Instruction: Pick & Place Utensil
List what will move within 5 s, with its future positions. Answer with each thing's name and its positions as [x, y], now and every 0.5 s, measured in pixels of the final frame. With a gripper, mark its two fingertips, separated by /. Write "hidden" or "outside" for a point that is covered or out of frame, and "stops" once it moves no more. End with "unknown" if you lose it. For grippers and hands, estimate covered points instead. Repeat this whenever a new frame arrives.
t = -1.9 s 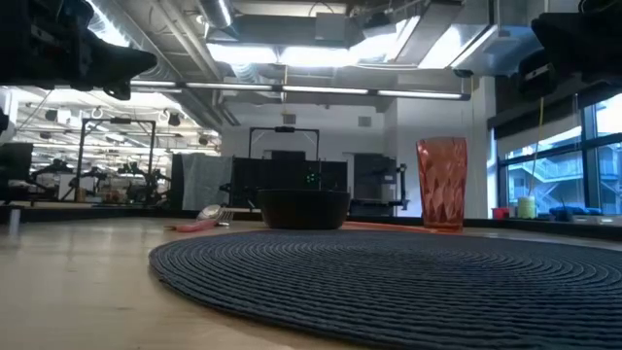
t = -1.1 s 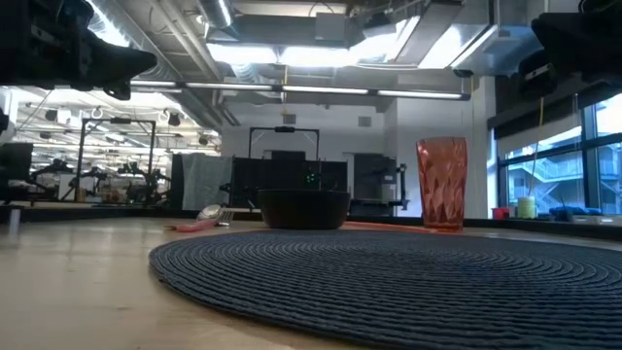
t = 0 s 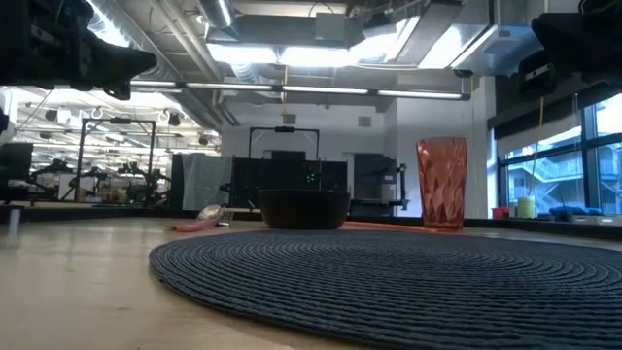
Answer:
robot's left gripper: [155, 60]/[155, 60] [155, 60]/[155, 60] [155, 60]/[155, 60] [155, 60]/[155, 60] [155, 60]/[155, 60] [155, 60]/[155, 60] [155, 60]/[155, 60] [155, 60]/[155, 60] [155, 60]/[155, 60] [155, 60]/[155, 60] [156, 46]/[156, 46]

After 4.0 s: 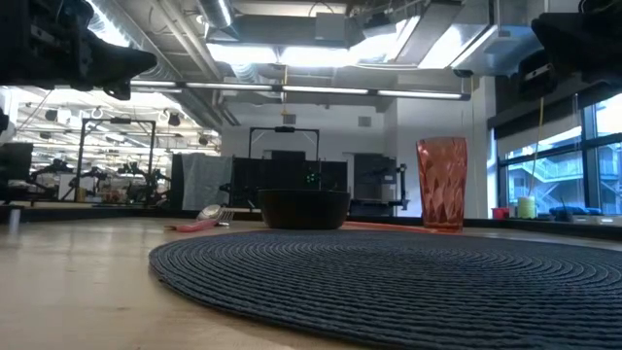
robot's left gripper: [155, 60]/[155, 60] [155, 60]/[155, 60] [156, 49]/[155, 49] [159, 51]/[159, 51] [167, 68]/[166, 68] [176, 84]/[176, 84] [253, 88]/[253, 88] [318, 131]/[319, 131] [318, 138]/[313, 144] [303, 154]/[301, 155] [294, 190]/[291, 192]
robot's right gripper: [550, 10]/[544, 14] [550, 9]/[544, 13] [550, 8]/[544, 13] [514, 39]/[510, 42] [507, 65]/[507, 65] [502, 69]/[501, 70] stops

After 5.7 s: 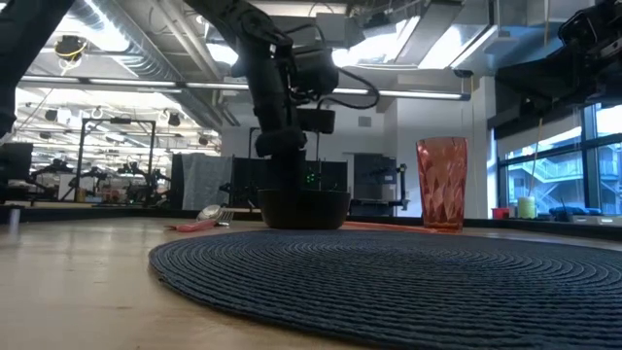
black bowl: [304, 209] [307, 206] [310, 202] [342, 147] [380, 139] [410, 173] [423, 206] [417, 212] [406, 211] stops
robot's left gripper: [301, 195]/[300, 199] [301, 196]/[301, 198] [305, 187]/[304, 187] [330, 112]/[330, 112] [335, 103]/[335, 103] [369, 153]/[369, 153] [368, 186]/[368, 186] [362, 183]/[359, 183] [405, 134]/[391, 130] [386, 118]/[371, 111] [330, 99]/[321, 96]

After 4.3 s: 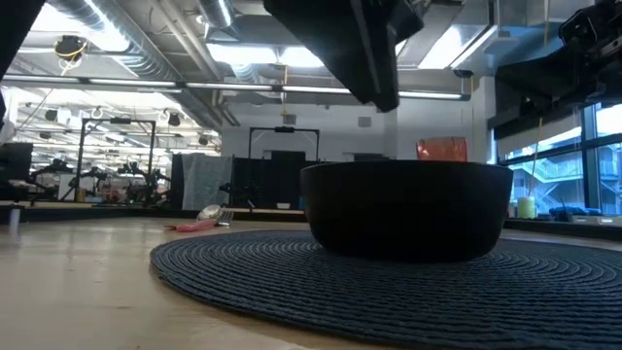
robot's left gripper: [385, 105]/[367, 97] [364, 121]/[348, 117] [316, 135]/[316, 135] [306, 177]/[306, 177] [318, 185]/[318, 185] [320, 184]/[320, 184] [317, 181]/[317, 181] [308, 58]/[307, 58] [242, 47]/[242, 47] [200, 28]/[200, 28] [194, 78]/[194, 78]

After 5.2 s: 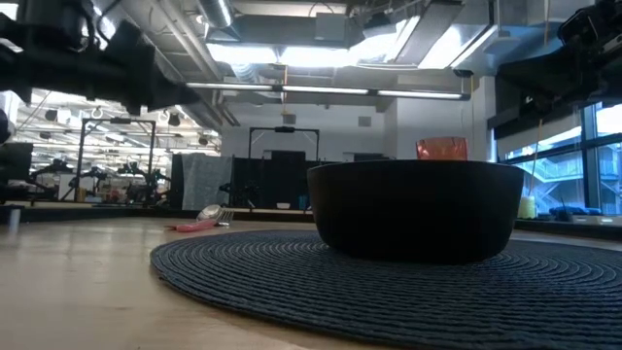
robot's left gripper: [200, 99]/[200, 99] [201, 107]/[201, 107] [197, 65]/[197, 65] [185, 74]/[185, 74] [178, 106]/[179, 106] stops

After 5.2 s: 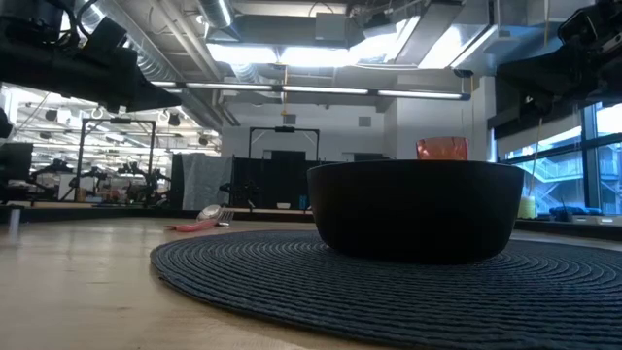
robot's right gripper: [504, 64]/[503, 65] [504, 65]/[503, 66] [502, 68]/[501, 69] [502, 67]/[501, 68] [502, 24]/[500, 27] [456, 22]/[456, 23] [441, 18]/[441, 21] [437, 54]/[437, 58] [436, 82]/[440, 88] [435, 99]/[445, 108] [434, 128]/[442, 135]

